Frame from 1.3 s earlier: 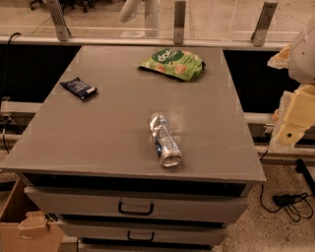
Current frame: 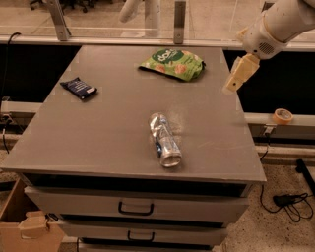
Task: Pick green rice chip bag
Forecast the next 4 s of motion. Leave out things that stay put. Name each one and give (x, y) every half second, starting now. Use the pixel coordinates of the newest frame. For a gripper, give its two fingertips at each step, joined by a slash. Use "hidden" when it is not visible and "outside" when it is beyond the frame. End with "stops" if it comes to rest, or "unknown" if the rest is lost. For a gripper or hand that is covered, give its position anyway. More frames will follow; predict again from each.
green rice chip bag: (173, 64) (173, 64) (173, 64) (173, 64) (173, 64) (173, 64) (169, 60) (164, 53) (155, 35)
robot gripper: (226, 93)/(227, 81) (221, 93)/(223, 81) (205, 89)/(207, 77) (185, 83)/(188, 71) (173, 79)/(177, 66) (171, 75)/(174, 63) (168, 68)/(171, 58) (166, 60)/(168, 52) (160, 43)/(163, 37)

